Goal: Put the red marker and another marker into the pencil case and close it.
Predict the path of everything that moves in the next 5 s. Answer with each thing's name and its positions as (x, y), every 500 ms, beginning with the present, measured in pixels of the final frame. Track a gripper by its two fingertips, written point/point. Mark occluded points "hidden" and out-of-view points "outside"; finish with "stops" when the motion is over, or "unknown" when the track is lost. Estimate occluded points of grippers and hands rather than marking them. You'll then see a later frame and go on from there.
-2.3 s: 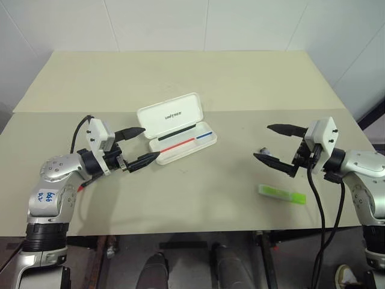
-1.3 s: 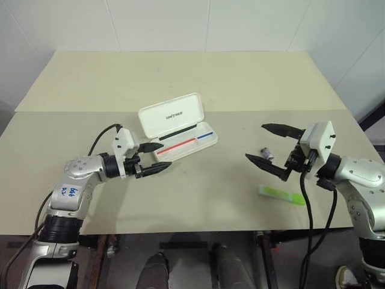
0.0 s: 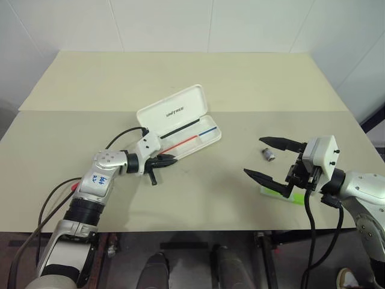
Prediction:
white pencil case: (179, 125) (186, 139) (185, 156) stops
red and black marker: (96, 175) hidden (101, 178) hidden hidden (101, 184) (97, 186) (96, 187) (98, 185) (101, 182) (123, 177)
left gripper: (175, 157)/(177, 160) (174, 168)/(176, 173) (167, 184)/(169, 190) (176, 184)/(175, 196) (175, 176)/(175, 199) (161, 163)/(166, 194) (94, 161)/(111, 185) (90, 172)/(107, 191) (98, 175)/(110, 188) (105, 176)/(111, 182) (127, 173)/(131, 179)
right gripper: (259, 139)/(244, 169) (258, 138)/(243, 169) (256, 138)/(242, 168) (256, 136)/(241, 167) (250, 137)/(236, 167) (244, 138)/(231, 167) (241, 136)/(228, 164) (242, 135)/(229, 164) (243, 134)/(230, 163) (243, 133)/(230, 162) (243, 131)/(229, 160)

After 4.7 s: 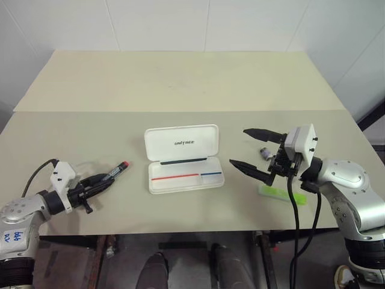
red and black marker: (106, 179) (134, 176) (162, 169) (177, 167) (180, 167) (181, 165) (182, 163) (179, 164) (176, 164) (174, 164) (173, 164)
green highlighter: (283, 194) (283, 194) (283, 194) (283, 195) (285, 195) (285, 195) (285, 195) (281, 193) (276, 189) (260, 176) (223, 170)
small gray-purple eraser: (266, 154) (266, 154) (266, 154) (267, 154) (269, 155) (269, 155) (269, 155) (266, 153) (263, 152) (260, 151) (259, 151)
left gripper: (110, 175)/(115, 179) (138, 171)/(142, 179) (165, 165)/(168, 174) (179, 162)/(182, 171) (181, 161)/(184, 174) (178, 155)/(180, 180) (170, 152)/(171, 186) (161, 148)/(162, 182) (153, 145)/(154, 179) (147, 145)/(148, 179) (140, 147)/(143, 180)
right gripper: (243, 131)/(229, 160) (243, 131)/(229, 160) (252, 138)/(236, 166) (259, 146)/(243, 174) (263, 150)/(248, 178) (276, 159)/(261, 186) (292, 176)/(279, 200) (298, 181)/(287, 204) (295, 184)/(288, 203) (278, 176)/(274, 189) (240, 168)/(238, 180)

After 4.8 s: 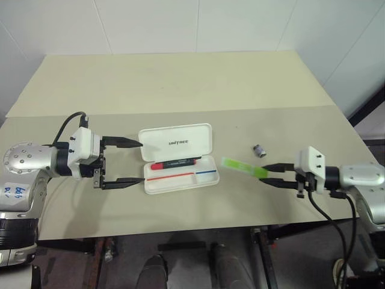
green highlighter: (244, 167) (191, 175) (174, 179) (168, 182) (168, 182) (168, 181) (168, 181) (171, 187) (172, 186) stops
left gripper: (143, 145)/(145, 179) (136, 149)/(139, 181) (133, 150)/(138, 182) (132, 151)/(139, 183) (133, 149)/(140, 181) (135, 148)/(142, 180) (137, 149)/(143, 180) (137, 148)/(143, 180) (139, 147)/(145, 180) (140, 147)/(146, 179) (143, 147)/(150, 179)
right gripper: (262, 167)/(259, 179) (208, 168)/(208, 181) (189, 170)/(191, 182) (182, 173)/(185, 184) (183, 172)/(185, 184) (183, 172)/(185, 183) (183, 172)/(185, 183) (181, 162)/(187, 189) (215, 146)/(214, 172) (249, 131)/(241, 155) (276, 141)/(260, 155)

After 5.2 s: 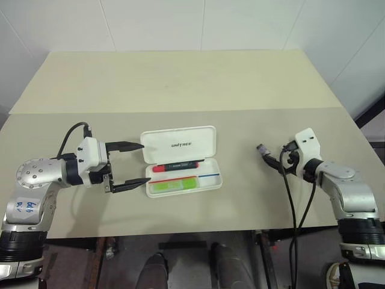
small gray-purple eraser: (263, 151) (262, 151) (264, 151) (266, 151) (245, 147) (215, 176) (211, 178) stops
left gripper: (144, 146)/(151, 178) (143, 146)/(150, 178) (143, 146)/(150, 177) (144, 144)/(151, 176) (144, 143)/(151, 175) (143, 149)/(147, 181) (145, 149)/(151, 181) (145, 146)/(152, 178) (146, 145)/(152, 177) (140, 154)/(144, 172) (142, 143)/(145, 154)
right gripper: (281, 146)/(262, 157) (276, 146)/(256, 156) (270, 144)/(249, 153) (266, 144)/(257, 148) (242, 142)/(238, 147) (210, 173)/(209, 179) (205, 175)/(204, 181) (202, 175)/(202, 188) (200, 158)/(199, 185) (246, 135)/(237, 163) (245, 133)/(235, 161)

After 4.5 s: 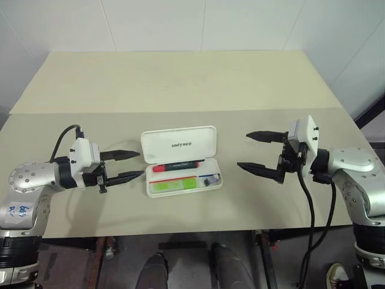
white pencil case: (182, 161) (182, 161) (183, 161) (183, 161) (183, 162) (184, 168) (186, 173) (187, 177) stops
left gripper: (140, 154)/(144, 172) (142, 143)/(145, 154) (144, 131)/(145, 136) (144, 124)/(145, 126) (144, 118)/(145, 121) (152, 137)/(152, 140) (159, 156)/(160, 158) (169, 174)/(169, 177) (174, 174)/(174, 177) (166, 158)/(167, 162) (159, 142)/(160, 146)
right gripper: (246, 135)/(237, 163) (245, 133)/(235, 161) (243, 131)/(233, 160) (243, 130)/(231, 159) (243, 131)/(231, 159) (241, 133)/(229, 161) (239, 135)/(227, 162) (238, 136)/(226, 163) (238, 137)/(224, 164) stops

